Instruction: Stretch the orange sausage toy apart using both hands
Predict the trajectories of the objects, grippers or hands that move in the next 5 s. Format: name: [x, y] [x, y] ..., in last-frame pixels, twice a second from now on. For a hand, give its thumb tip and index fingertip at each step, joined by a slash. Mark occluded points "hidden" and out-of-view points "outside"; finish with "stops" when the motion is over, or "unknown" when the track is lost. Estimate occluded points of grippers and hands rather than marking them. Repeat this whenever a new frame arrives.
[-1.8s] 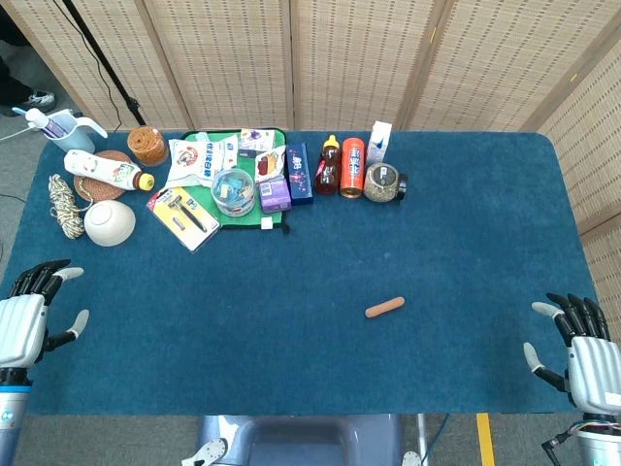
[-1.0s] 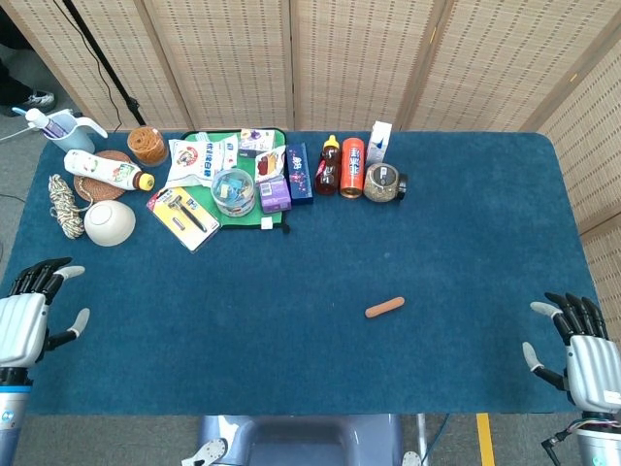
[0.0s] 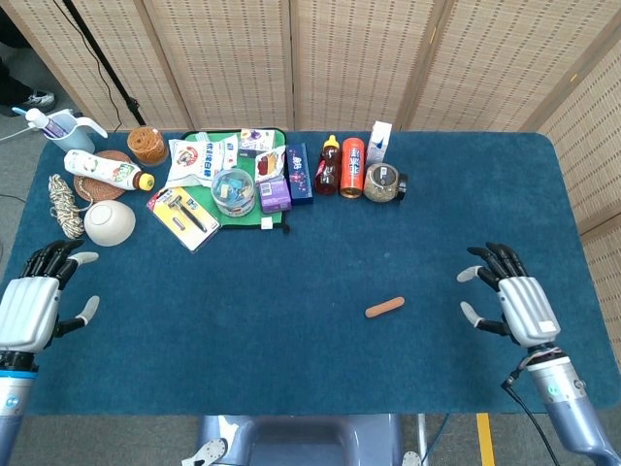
orange sausage toy: [384, 307] [384, 307] [384, 307] [384, 307] [384, 307] [384, 307] [384, 307] [385, 305] [385, 303] [381, 301] [369, 302]
left robot hand: [96, 297]/[96, 255] [95, 291]/[95, 250] [95, 292]/[95, 250] [94, 294]/[94, 252] [93, 295]/[92, 253] [90, 296]/[89, 254] [86, 296]/[84, 255] [83, 296]/[81, 255] [84, 294]/[82, 253] [112, 296]/[116, 257] [168, 301]/[182, 268]
right robot hand: [463, 304]/[459, 279] [430, 291]/[425, 269] [418, 295]/[412, 276] [410, 303]/[403, 286] [402, 310]/[395, 292] [399, 311]/[392, 294] [397, 311]/[391, 296] [395, 308]/[392, 296] [394, 305]/[391, 295] [391, 303]/[388, 294] [380, 305]/[376, 296]

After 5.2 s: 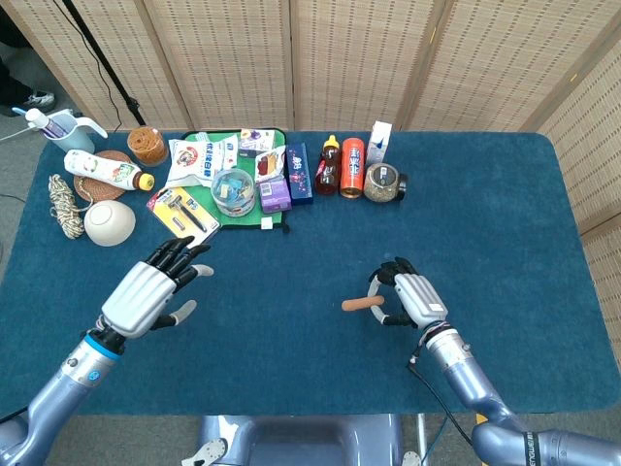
orange sausage toy: [363, 303] [339, 307] [326, 310] [320, 312] [315, 313] [314, 314] [314, 315] [316, 313] [317, 311] [317, 310] [319, 305]
left robot hand: [194, 303]/[212, 272] [240, 314]/[262, 287] [265, 315]/[288, 292] [279, 318]/[301, 297] [287, 322]/[307, 304] [291, 323]/[308, 309] [297, 322]/[308, 311] [297, 319]/[307, 310] [297, 316]/[306, 308] [298, 314]/[305, 306] [295, 308]/[302, 300]
right robot hand: [374, 307]/[371, 297] [350, 311]/[347, 301] [337, 314]/[333, 304] [330, 315]/[327, 305] [327, 316]/[323, 307] [324, 317]/[321, 308] [325, 317]/[321, 308] [327, 316]/[323, 307] [329, 315]/[325, 306] [331, 313]/[328, 304] [336, 310]/[332, 301]

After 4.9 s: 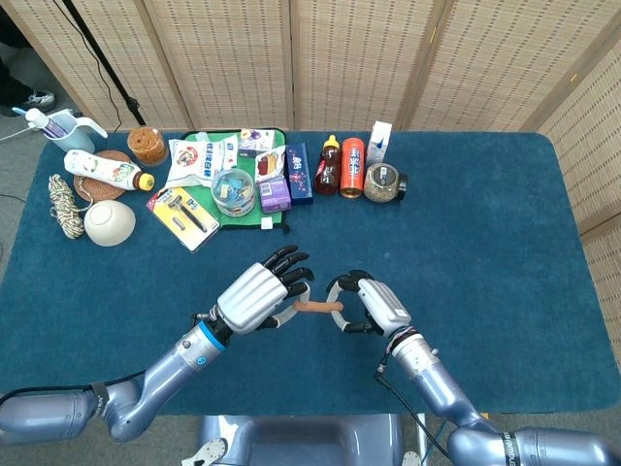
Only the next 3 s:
orange sausage toy: [318, 307] [320, 299] [318, 294] [310, 285] [295, 275] [258, 263] [210, 254]
left robot hand: [296, 310]/[303, 302] [291, 300]/[297, 293] [285, 291]/[291, 285] [267, 281]/[272, 275] [245, 268]/[251, 263] [207, 258]/[211, 252] [179, 253]/[182, 248]
right robot hand: [334, 312]/[330, 302] [343, 306]/[340, 297] [354, 303]/[349, 295] [372, 300]/[367, 292] [385, 298]/[380, 290] [391, 299]/[386, 291] [392, 299]/[386, 291]

